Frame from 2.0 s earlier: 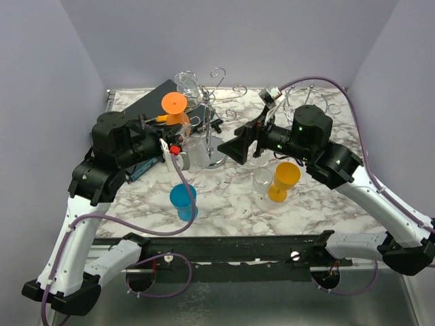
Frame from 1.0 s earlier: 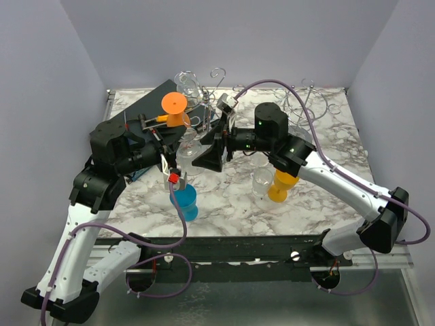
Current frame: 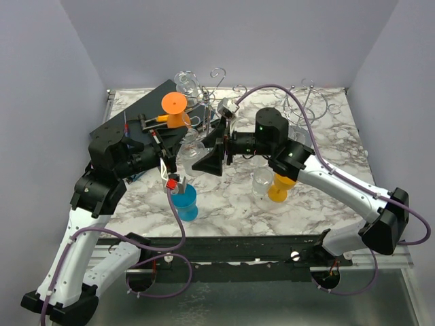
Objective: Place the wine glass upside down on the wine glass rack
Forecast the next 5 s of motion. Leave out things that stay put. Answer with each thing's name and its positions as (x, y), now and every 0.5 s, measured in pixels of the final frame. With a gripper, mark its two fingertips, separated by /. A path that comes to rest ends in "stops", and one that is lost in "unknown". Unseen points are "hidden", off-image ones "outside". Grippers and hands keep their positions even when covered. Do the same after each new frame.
clear ribbed wine glass: (192, 152) (193, 150) (194, 147) (201, 146) (207, 139) (206, 133) (204, 132) (203, 129) (200, 128) stops
robot's left gripper: (188, 130)/(188, 132) (188, 128)/(188, 129) (188, 127)/(188, 129) (186, 117)/(190, 140) (173, 118)/(183, 145) (162, 122)/(175, 150) stops
robot's right gripper: (193, 164)/(199, 144) (189, 167)/(195, 146) (187, 166)/(193, 150) (195, 164)/(203, 150) (200, 156)/(211, 144) (197, 145)/(209, 134) (195, 147)/(207, 137) (192, 143)/(205, 134) (190, 143)/(202, 133) stops

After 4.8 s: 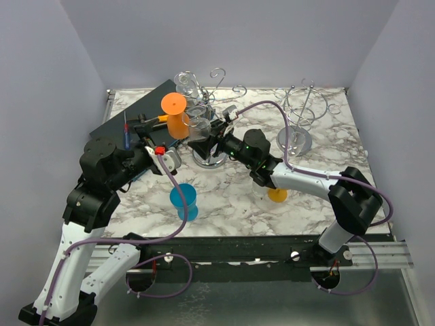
clear ribbed wine glass: (198, 126) (197, 125) (197, 124) (197, 123) (197, 123) (196, 124) (191, 128) (191, 130) (192, 132) (195, 134) (197, 133)
robot's left gripper: (161, 120)/(176, 148) (161, 121)/(176, 148) (162, 117)/(177, 143) (165, 103)/(180, 124) (165, 99)/(180, 119) (166, 99)/(181, 120) (165, 99)/(180, 121) (158, 94)/(177, 121) (159, 107)/(176, 134) (163, 107)/(179, 133) (163, 103)/(180, 128)
robot's right gripper: (189, 142)/(200, 132) (187, 141)/(199, 131) (186, 141)/(197, 131) (185, 140)/(198, 130) (186, 137)/(199, 128) (184, 139)/(197, 129) (179, 147)/(189, 135) (178, 150)/(187, 138) (179, 150)/(189, 138) (182, 151)/(192, 138) (187, 148)/(197, 136)

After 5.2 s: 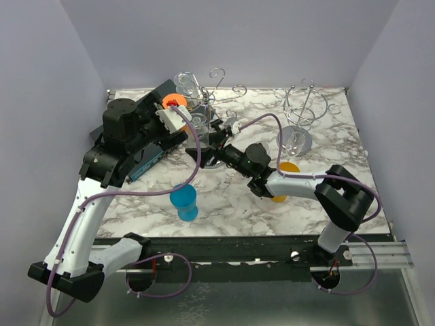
robot's left gripper: (164, 103)/(181, 128) (163, 100)/(182, 125) (170, 78)/(194, 103) (193, 80)/(212, 96) (201, 83)/(218, 97) (203, 85)/(218, 96) (205, 86)/(217, 94) (205, 86)/(215, 92) (204, 87)/(214, 94) (204, 91)/(213, 98) (204, 92)/(214, 98)
robot's right gripper: (187, 148)/(198, 136) (189, 153)/(204, 138) (209, 131)/(226, 120) (241, 68)/(260, 66) (243, 79)/(256, 79) (243, 86)/(251, 87) (247, 87)/(248, 87) (247, 88)/(252, 88) (242, 80)/(251, 80) (244, 89)/(244, 89) (248, 94)/(248, 94)

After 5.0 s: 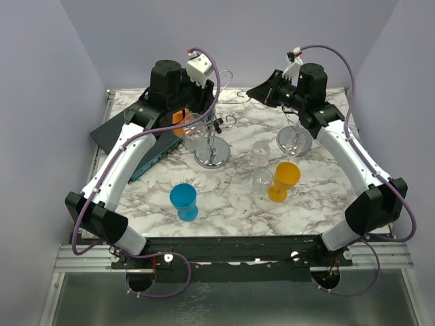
clear ribbed wine glass: (194, 132) (188, 135) (179, 139) (181, 138) (195, 128) (193, 129) (191, 130) (192, 127) stops
yellow wine glass: (283, 181) (283, 181) (283, 181) (283, 181) (283, 181) (283, 181) (283, 181) (283, 181) (283, 181) (286, 183) (301, 166)
robot's left gripper: (204, 92)/(214, 98) (206, 92)/(215, 98) (207, 90)/(216, 97) (208, 90)/(216, 97) (206, 91)/(215, 98) (206, 91)/(216, 100) (197, 74)/(220, 90) (175, 109)/(198, 129) (173, 126)/(195, 146) (174, 127)/(195, 147) (183, 128)/(203, 148)
robot's right gripper: (248, 94)/(248, 94) (248, 100)/(248, 100) (243, 108)/(244, 108) (243, 110)/(245, 110) (249, 89)/(260, 89) (243, 94)/(254, 94) (253, 100)/(270, 99) (275, 152)/(292, 153) (272, 175)/(284, 176) (282, 174)/(282, 174) (302, 159)/(302, 159)

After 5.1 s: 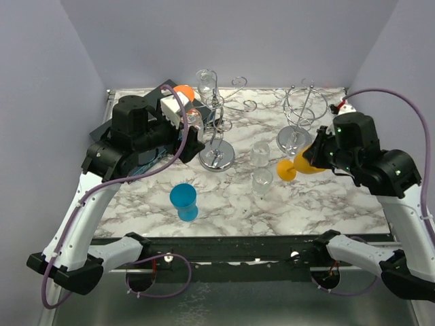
yellow wine glass: (304, 163) (288, 129) (266, 108) (254, 97) (249, 108) (239, 119) (229, 139) (223, 150) (226, 147) (232, 144) (237, 140)
robot's left gripper: (186, 126)/(205, 146) (200, 123)/(217, 139) (212, 110)/(228, 124) (214, 103)/(230, 117) (219, 96)/(220, 96) (213, 94)/(213, 95) (212, 125)/(212, 125) (214, 122)/(214, 123) (218, 123)/(218, 123) (218, 109)/(221, 138) (200, 107)/(211, 140)
robot's right gripper: (306, 153)/(306, 153) (298, 128)/(298, 128) (281, 100)/(281, 100) (273, 96)/(273, 96) (265, 115)/(265, 114) (273, 125)/(288, 116) (241, 145)/(249, 134) (233, 161)/(238, 144) (220, 165)/(227, 147) (225, 162)/(235, 148) (226, 155)/(239, 142)

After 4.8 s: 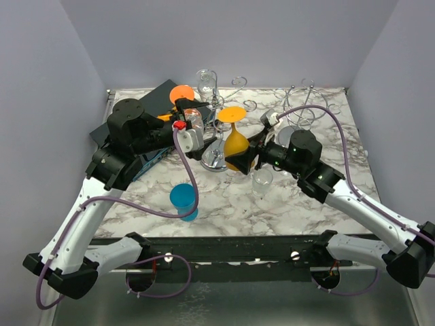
yellow wine glass: (236, 141) (238, 138) (240, 138) (238, 137) (234, 135) (233, 135) (233, 134) (232, 135) (230, 134) (225, 135) (228, 137)
robot's left gripper: (210, 105)/(217, 138) (191, 110)/(205, 143) (181, 110)/(198, 141) (178, 110)/(196, 138) (175, 109)/(194, 137) stops
robot's right gripper: (227, 157)/(238, 143) (229, 152)/(242, 140) (231, 151)/(245, 141) (229, 150)/(242, 140) (225, 148)/(238, 138) (224, 149)/(236, 139) (222, 147)/(235, 137) (223, 149)/(236, 137) (222, 148)/(235, 136) (218, 150)/(231, 137) (221, 153)/(233, 139)

